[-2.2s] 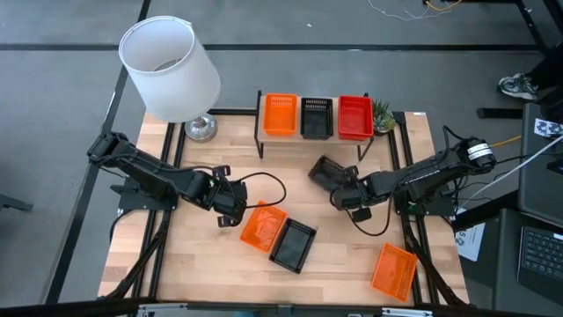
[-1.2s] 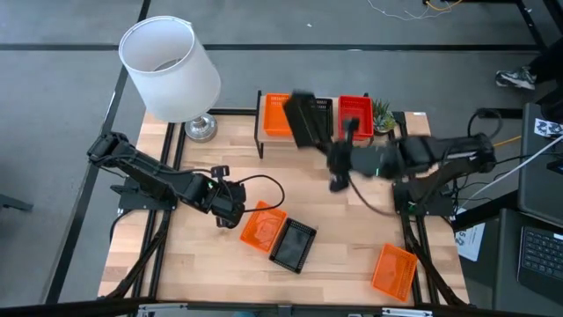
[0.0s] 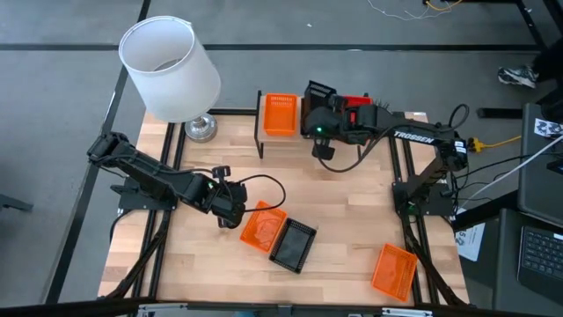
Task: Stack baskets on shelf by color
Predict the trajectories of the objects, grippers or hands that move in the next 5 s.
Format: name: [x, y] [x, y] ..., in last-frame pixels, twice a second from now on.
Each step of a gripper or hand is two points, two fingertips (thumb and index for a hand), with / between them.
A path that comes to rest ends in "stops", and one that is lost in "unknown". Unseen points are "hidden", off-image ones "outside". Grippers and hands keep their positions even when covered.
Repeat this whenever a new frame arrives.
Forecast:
robot's right gripper: [319, 125]/[319, 125] [320, 127]/[320, 127] [319, 127]/[320, 126] [320, 127]/[320, 125] [320, 126]/[323, 119] [318, 148]/[320, 141] [315, 145]/[317, 138] [307, 138]/[309, 131] [308, 143]/[309, 136] [322, 125]/[324, 118] [316, 122]/[318, 115]

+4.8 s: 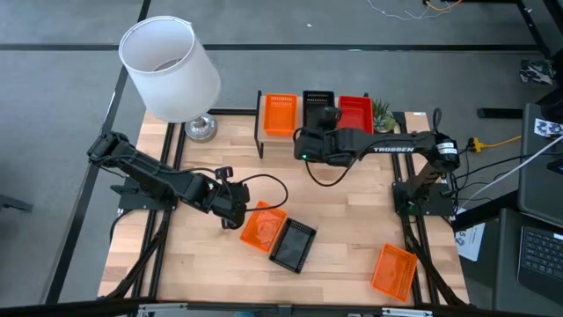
black plastic basket: [293, 246] [293, 246] [293, 246] [293, 246] [293, 246] [295, 244] [305, 221] [316, 143] [324, 69] [323, 84] [331, 93]
robot's left gripper: [242, 194]/[243, 198] [242, 194]/[243, 198] [242, 194]/[243, 198] [242, 194]/[243, 198] [242, 194]/[243, 198] [244, 193]/[244, 198] [244, 193]/[244, 198] [244, 193]/[245, 197] [248, 189]/[248, 194] [248, 183]/[249, 187] [248, 179]/[250, 183]
robot's right gripper: [319, 127]/[321, 120] [304, 153]/[306, 146] [303, 222]/[305, 215] [299, 231]/[301, 224] [303, 230]/[306, 223] [305, 230]/[307, 225] [317, 209]/[317, 209] [342, 112]/[342, 111] [343, 49]/[343, 49] [334, 67]/[334, 67] [343, 77]/[343, 76]

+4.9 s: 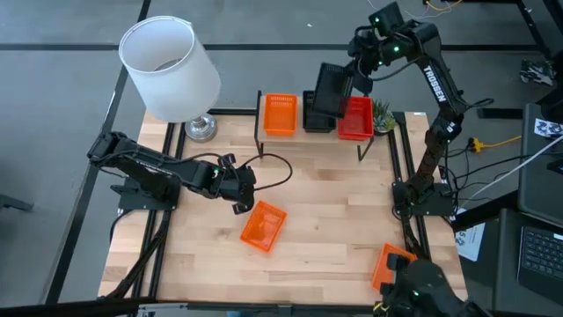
black plastic basket: [333, 91] [325, 100] [321, 106] [321, 109] [320, 111] [320, 111] [320, 113] [318, 114] stops
human hand: [410, 303]/[426, 282] [389, 295]/[404, 274] [375, 290]/[391, 269] [368, 287]/[384, 265] [354, 284]/[371, 263] [337, 279]/[355, 257] [329, 276]/[346, 255] [326, 276]/[342, 254] [325, 276]/[340, 254] [336, 281]/[351, 260] outside
robot's right gripper: [344, 71]/[344, 71] [334, 83]/[334, 83] [329, 91]/[329, 90] [325, 89]/[325, 82] [324, 81]/[326, 74] [314, 80]/[317, 73] [312, 79]/[314, 72] [306, 82]/[308, 75] [304, 84]/[306, 77] [306, 82]/[308, 75] [331, 102]/[335, 96]

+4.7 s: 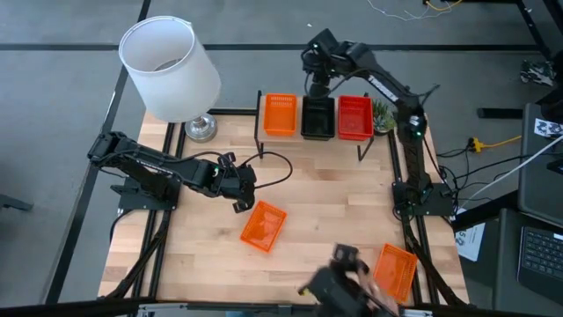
orange plastic basket: [394, 272] [394, 272] [394, 272] [390, 268] [367, 246] [344, 225] [309, 199] stops
robot's left gripper: [248, 178]/[250, 182] [250, 178]/[252, 182] [250, 178]/[252, 182] [250, 178]/[251, 182] [250, 178]/[251, 182] [251, 178]/[252, 182] [252, 178]/[253, 182] [271, 188]/[272, 193] [278, 192]/[278, 196] [280, 188]/[280, 193] [292, 196]/[293, 200]
robot's right gripper: [315, 77]/[317, 70] [336, 126]/[338, 120] [387, 202]/[391, 197] [390, 255]/[394, 250] [392, 279]/[396, 272] [358, 249]/[361, 242] [304, 200]/[308, 194] [324, 187]/[327, 180] [337, 192]/[340, 185] [340, 186]/[341, 178] [349, 185]/[349, 178]

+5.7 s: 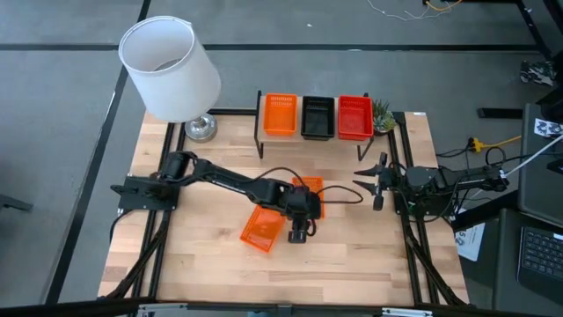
orange plastic basket: [308, 197] [308, 196] [308, 194] [292, 137] [280, 103] [281, 105] [281, 109] stops
robot's left gripper: [312, 217]/[311, 225] [305, 209]/[306, 216] [307, 212]/[307, 213] [285, 162]/[285, 162] [275, 112]/[275, 112] [277, 118]/[277, 118] [280, 121]/[280, 121] [280, 122]/[280, 124] [279, 120]/[280, 125] [280, 124]/[280, 129] [263, 174]/[263, 178]

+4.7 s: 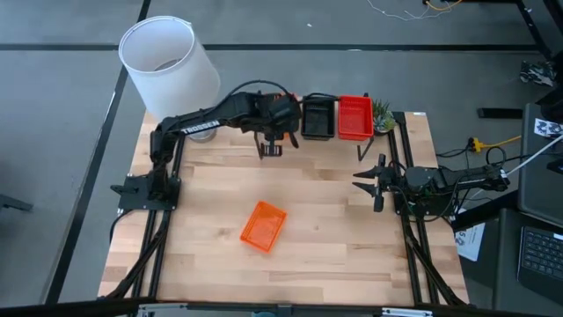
orange plastic basket: [263, 226] [263, 226] [263, 226] [262, 225] [261, 223] [276, 215] [283, 147] [280, 108] [280, 107] [281, 112] [281, 114]
robot's left gripper: [282, 126]/[282, 130] [252, 200]/[251, 204] [266, 248]/[265, 253] [259, 244]/[257, 253] [260, 242]/[259, 250] [275, 242]/[274, 242] [284, 169]/[284, 169] [280, 121]/[280, 121] [285, 125]/[285, 125] stops

